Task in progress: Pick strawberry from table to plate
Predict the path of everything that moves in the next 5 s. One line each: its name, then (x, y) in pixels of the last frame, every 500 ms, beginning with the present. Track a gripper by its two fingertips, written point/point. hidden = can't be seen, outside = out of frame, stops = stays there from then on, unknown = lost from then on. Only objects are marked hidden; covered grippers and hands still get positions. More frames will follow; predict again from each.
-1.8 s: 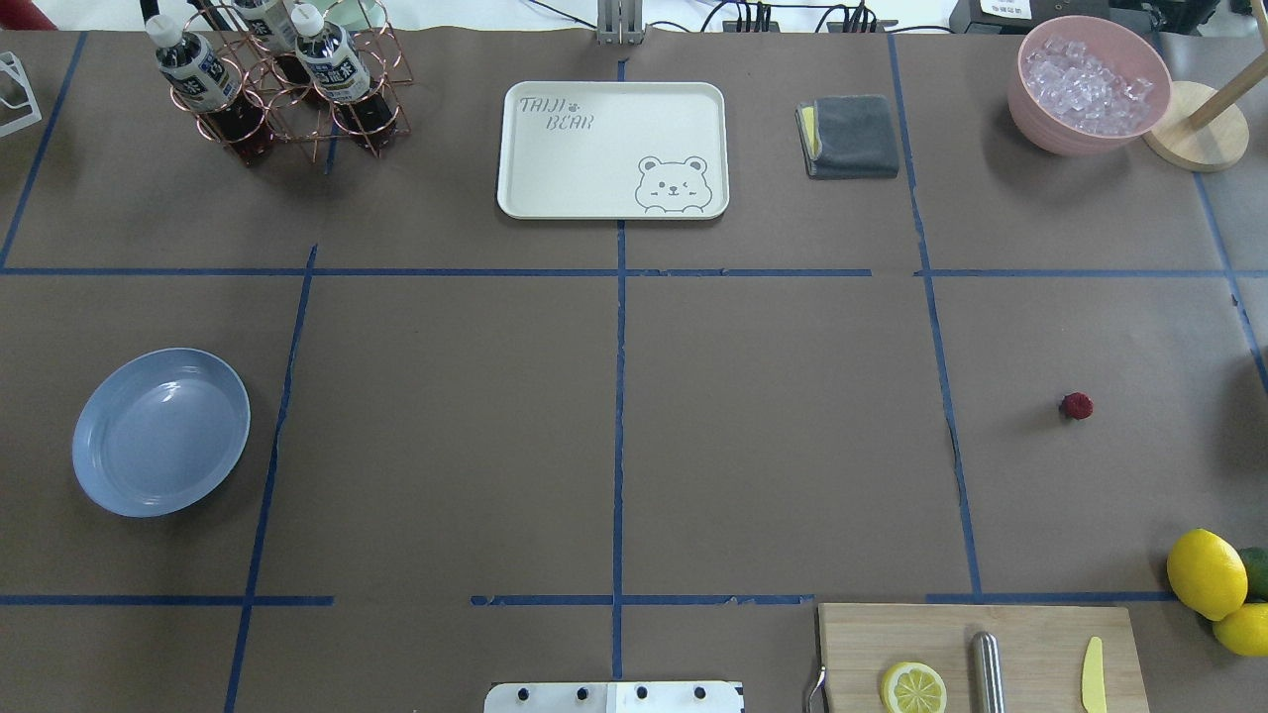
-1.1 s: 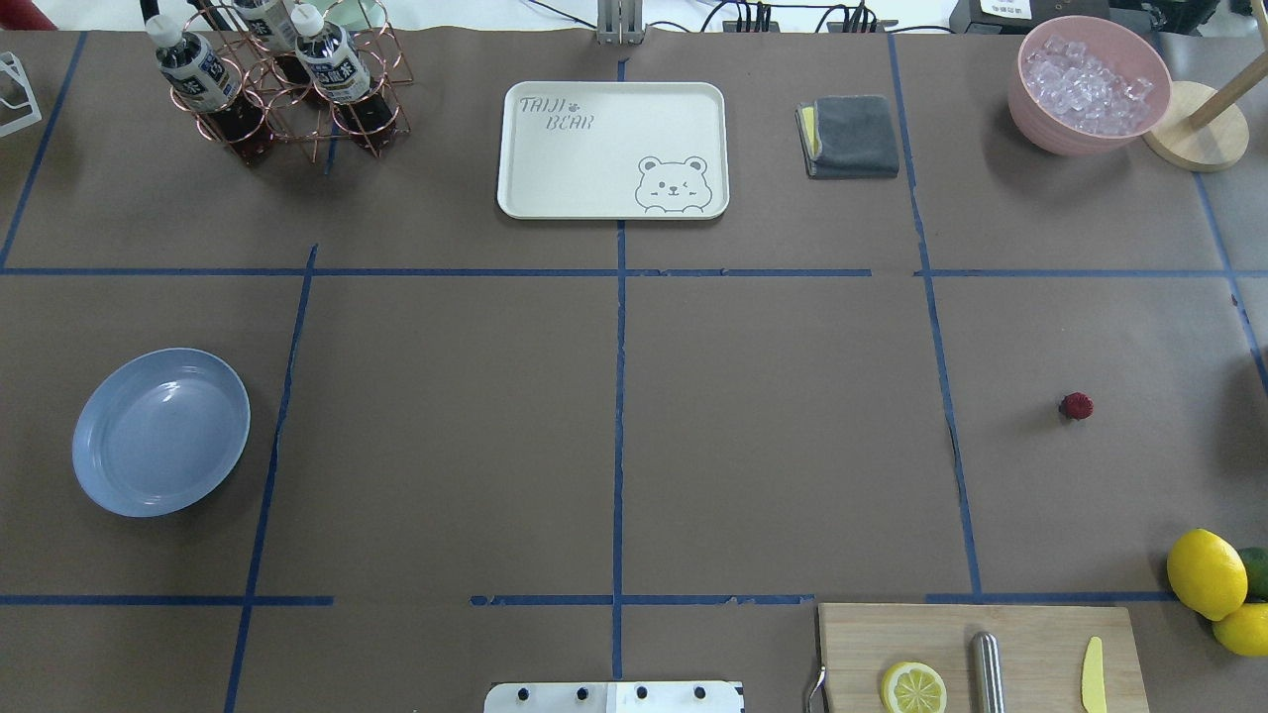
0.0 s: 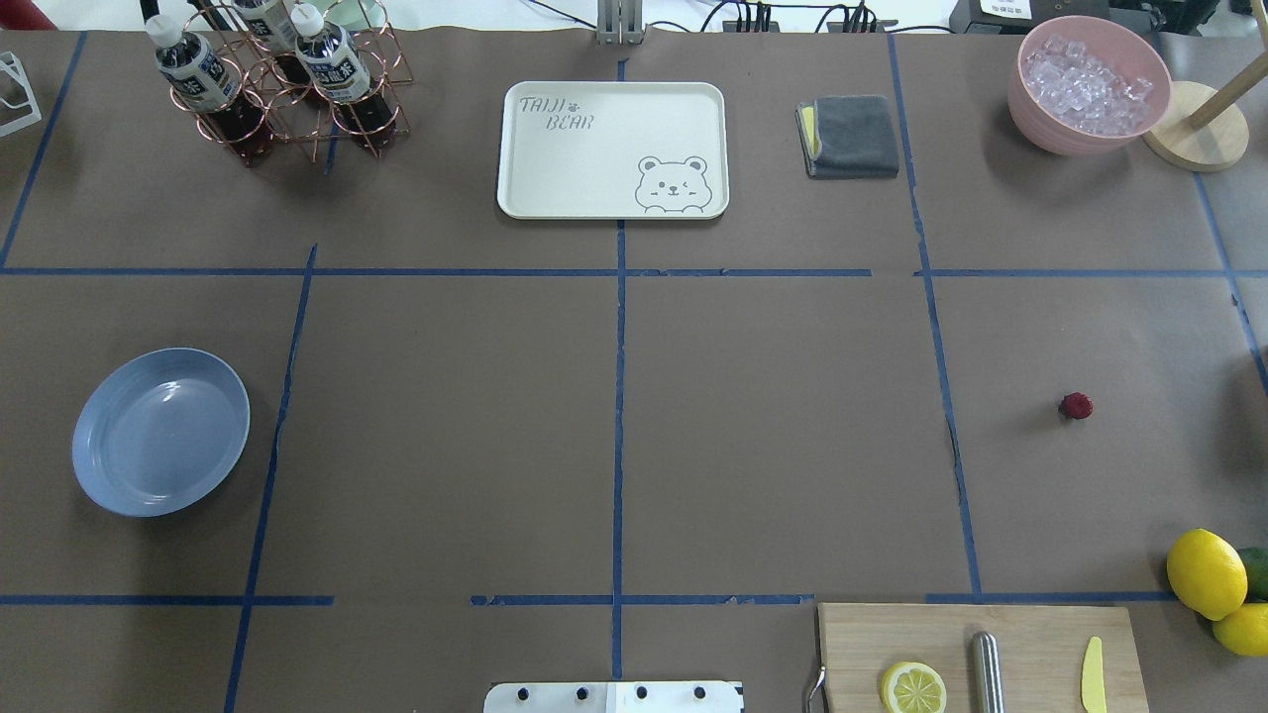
blue plate: (161, 432) (161, 432) (160, 432) (158, 432) (158, 431) (176, 428) (270, 372) (366, 316) (511, 295) (588, 357) (624, 401)
robot's left gripper: outside/(29, 392) (25, 418)/(88, 410) (53, 432)/(114, 426) (67, 444)/(118, 439) (96, 441)/(110, 440) (107, 440)/(114, 439) (110, 408)/(114, 407) (258, 298)/(262, 296) (447, 345)/(451, 343) (524, 402)/(527, 400) (549, 448)/(553, 446)
robot's right gripper: outside outside outside outside outside outside outside (1221, 238)/outside (1136, 301)/(1215, 301) (1103, 360)/(1178, 355) (1091, 374)/(1164, 367)

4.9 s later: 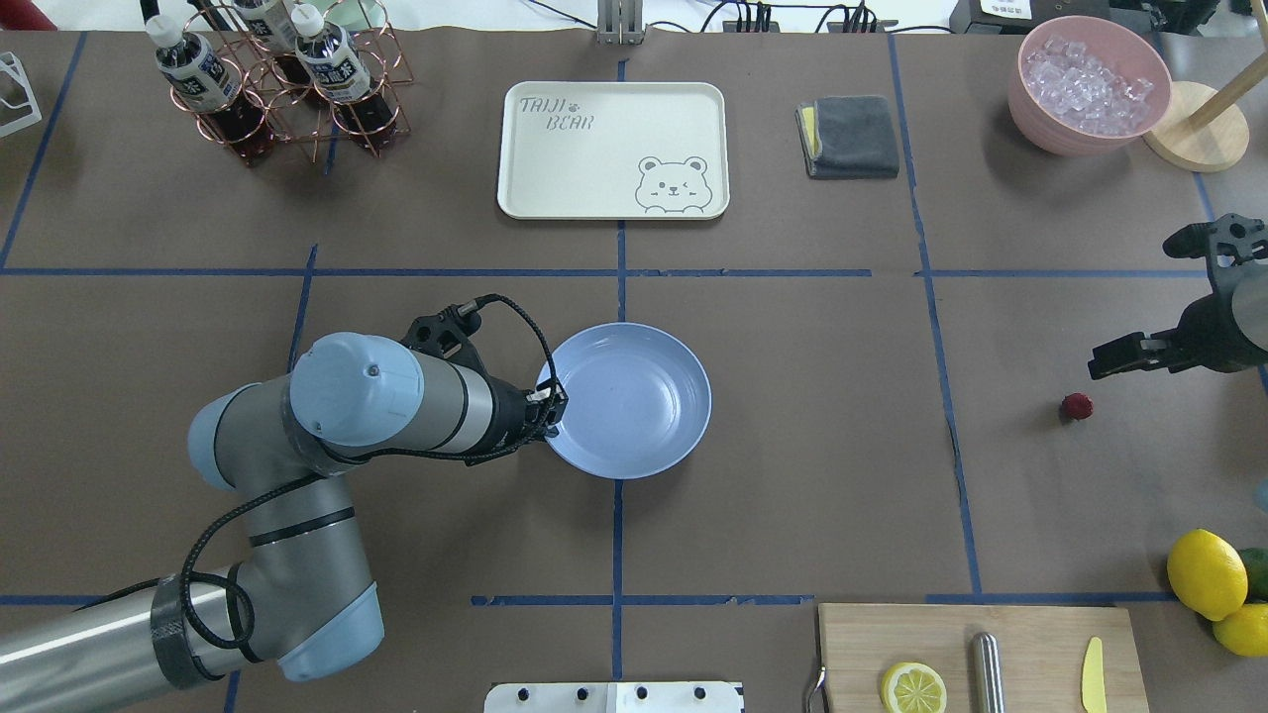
red strawberry: (1076, 406) (1076, 406) (1076, 406) (1076, 406) (1076, 406) (1069, 395) (1030, 355) (856, 301) (729, 358) (669, 393) (643, 407)
robot's left gripper: (548, 442)/(551, 440) (533, 442)/(568, 421) (487, 392)/(552, 354) (478, 378)/(543, 340) (474, 376)/(539, 338) (465, 362)/(530, 322) (378, 281)/(451, 254) (239, 220)/(319, 216) (90, 182)/(176, 195) (5, 171)/(93, 192) outside/(86, 194)
robot's right gripper: (1093, 372)/(1166, 365) (1085, 377)/(1158, 370) (1059, 398)/(1130, 389) (1043, 400)/(1109, 391) (1054, 403)/(1094, 397) (1052, 392)/(1075, 389) (986, 323)/(1010, 321) (843, 287)/(870, 286) (714, 356)/(740, 355) (649, 395)/(673, 394) (625, 404)/(649, 403)

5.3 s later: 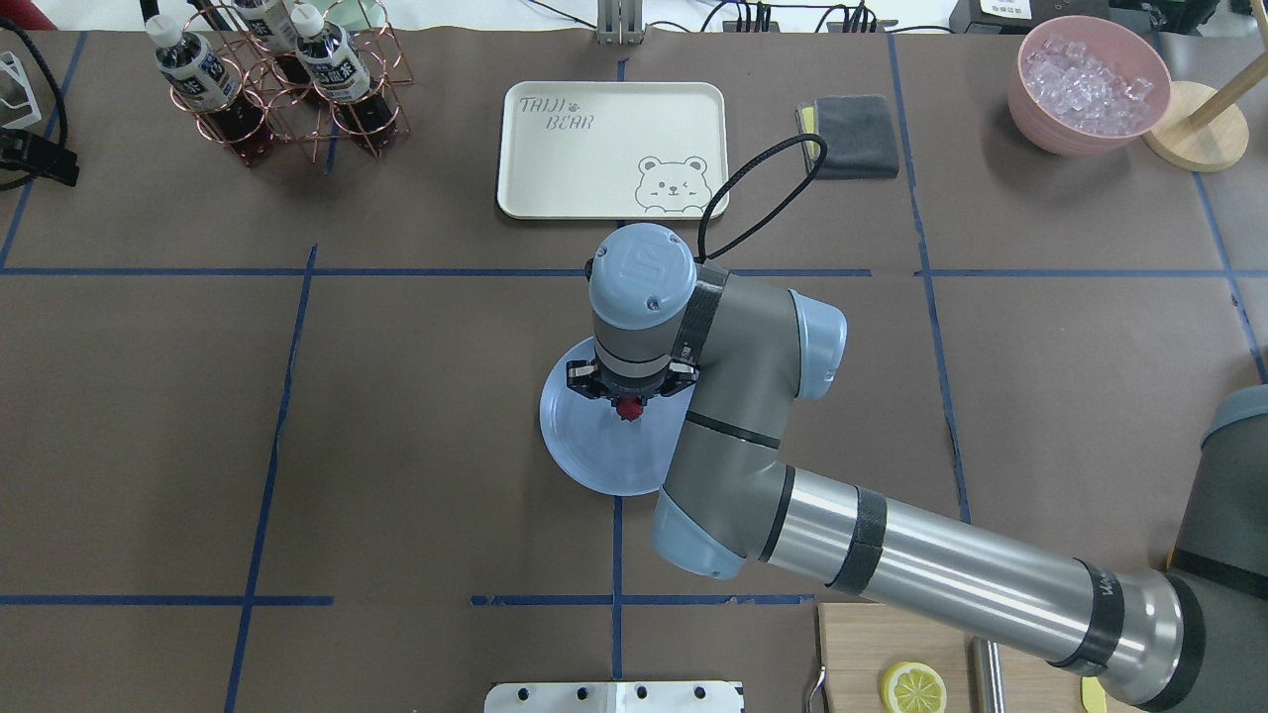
robot's left gripper: outside/(86, 193) outside/(86, 193) outside/(75, 207) outside outside outside outside outside outside outside outside
robot's right gripper: (619, 404)/(643, 402) (607, 402)/(649, 401) (638, 319)/(718, 319) (855, 231)/(944, 216) (1141, 218)/(1227, 193) outside outside outside outside outside outside

